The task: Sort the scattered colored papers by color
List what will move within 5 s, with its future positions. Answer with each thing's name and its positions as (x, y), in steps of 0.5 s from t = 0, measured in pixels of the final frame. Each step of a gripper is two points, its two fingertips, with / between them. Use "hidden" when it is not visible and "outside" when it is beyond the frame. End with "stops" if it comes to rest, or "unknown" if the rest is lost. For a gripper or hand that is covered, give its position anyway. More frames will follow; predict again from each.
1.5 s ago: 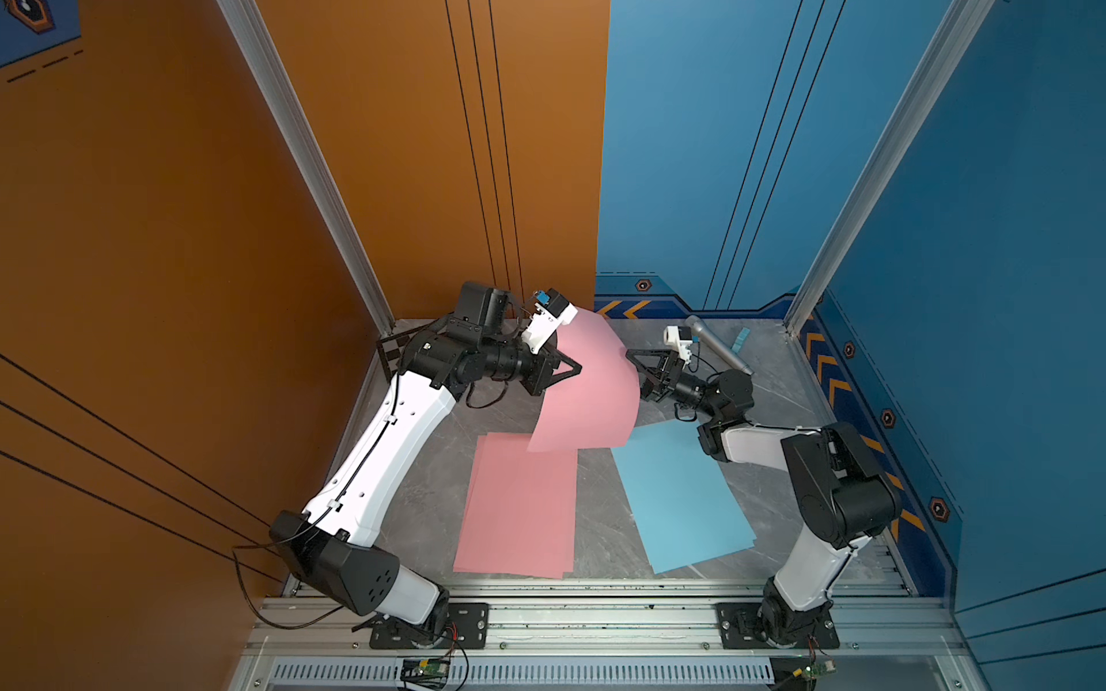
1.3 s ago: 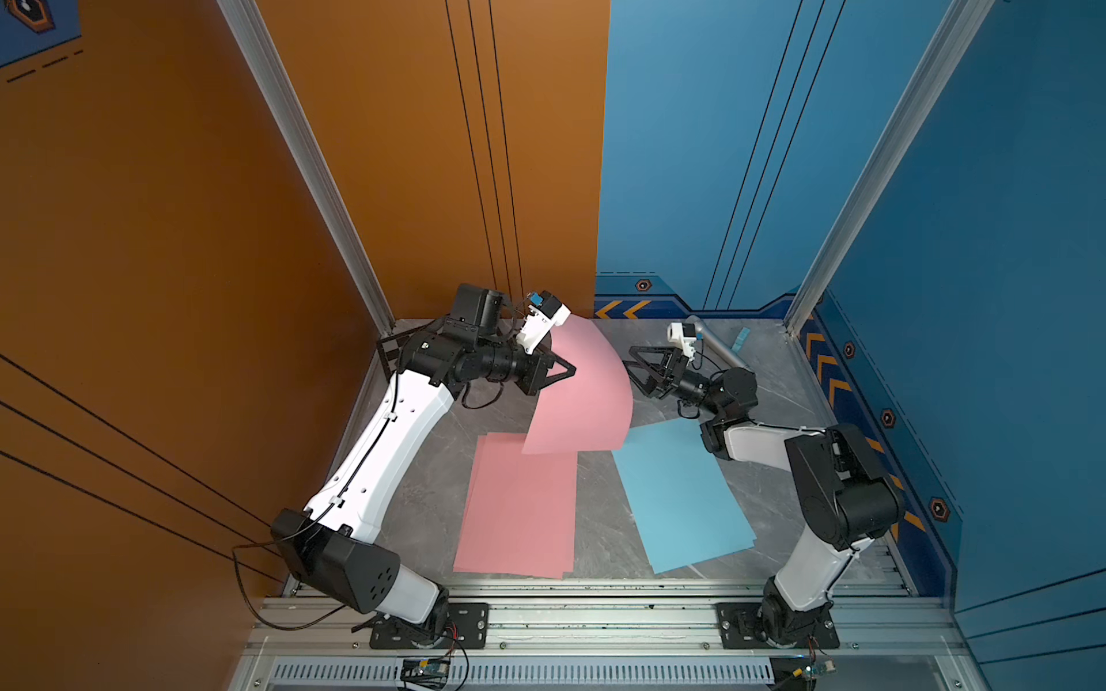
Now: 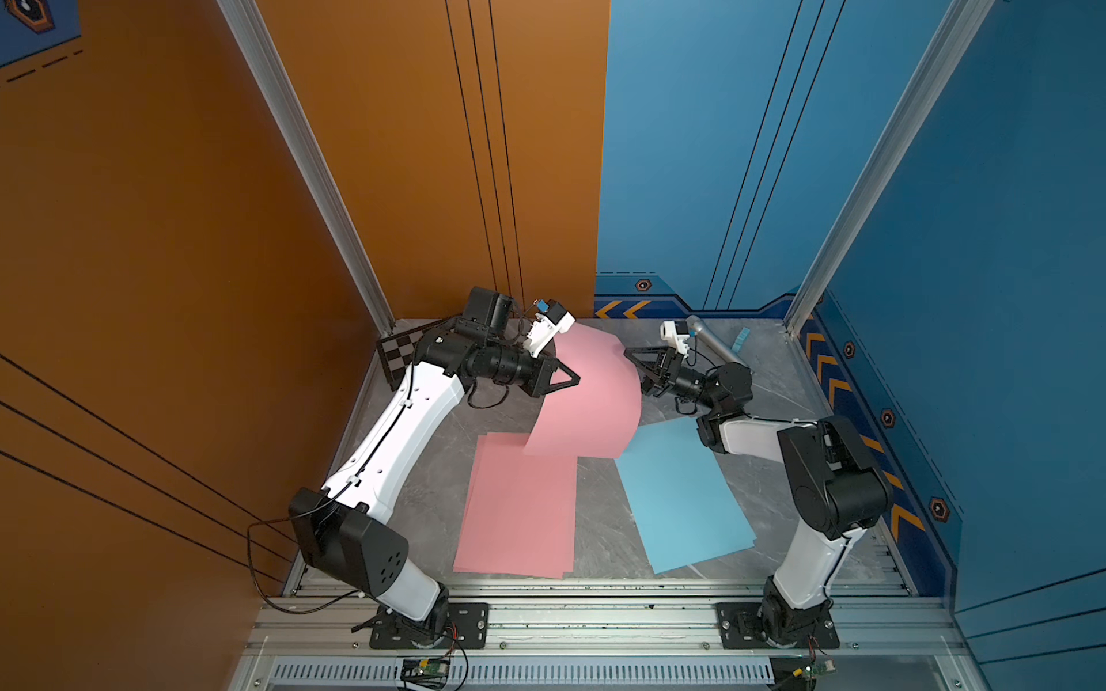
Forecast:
pink paper sheet: (588, 392) (590, 385) (592, 387) (594, 392) (597, 391) (538, 453) (525, 478) (527, 488) (524, 494) stops
robot's left gripper: (577, 380)/(578, 381) (572, 379)/(573, 380) (561, 374)/(568, 377) (500, 374)/(536, 375) (449, 396)/(493, 388) (396, 421)/(435, 392) (394, 420)/(428, 389) (404, 425)/(436, 395) (406, 427)/(439, 398) (406, 427)/(439, 398) (415, 412)/(451, 387)
robot's right gripper: (626, 352)/(618, 364) (632, 349)/(629, 353) (629, 352)/(628, 353) (622, 345)/(622, 345) (586, 369)/(587, 369) (527, 445)/(528, 444) (566, 422)/(567, 422) (558, 446)/(558, 447) (551, 449)/(552, 450) (550, 441)/(566, 449) (592, 400)/(621, 414)

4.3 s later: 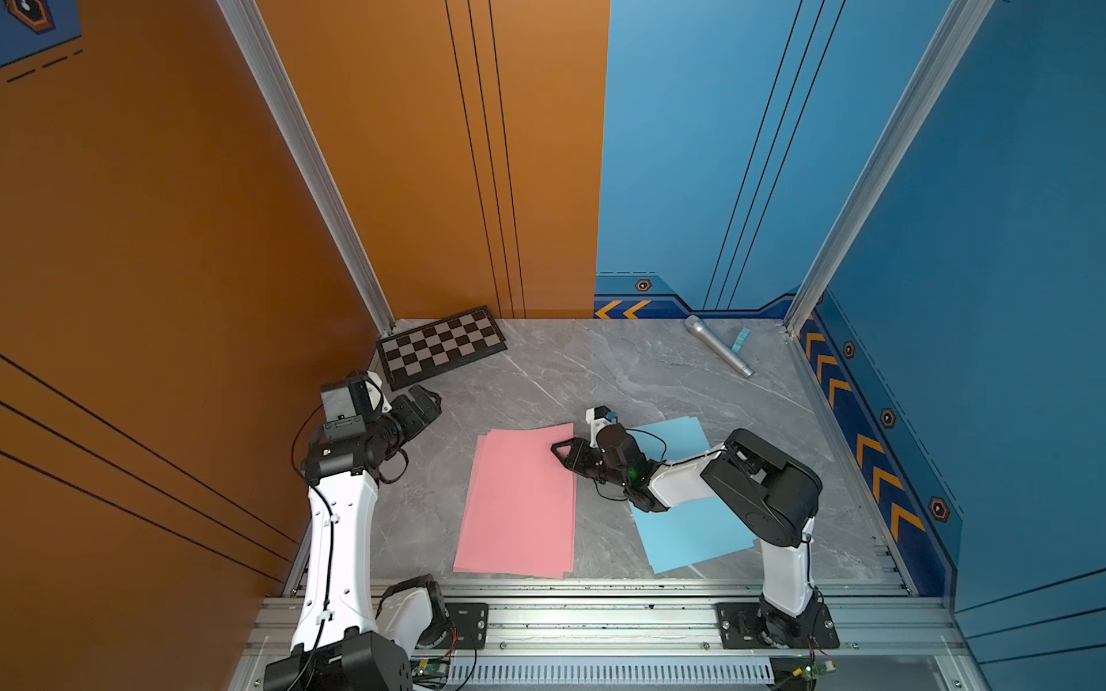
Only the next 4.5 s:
robot's left gripper: (406, 427)/(439, 398) (408, 423)/(442, 395) (430, 390)/(470, 372) (427, 383)/(471, 375) (408, 420)/(449, 407) (426, 422)/(468, 417) (442, 428)/(483, 429) (435, 420)/(478, 419) stops
robot's right gripper: (553, 447)/(560, 451) (561, 422)/(589, 433) (664, 384)/(696, 404) (721, 409)/(770, 419) (732, 412)/(779, 423) (735, 418)/(781, 429) (731, 417)/(778, 425) (732, 419)/(778, 425) (712, 420)/(756, 422) (721, 409)/(765, 415)

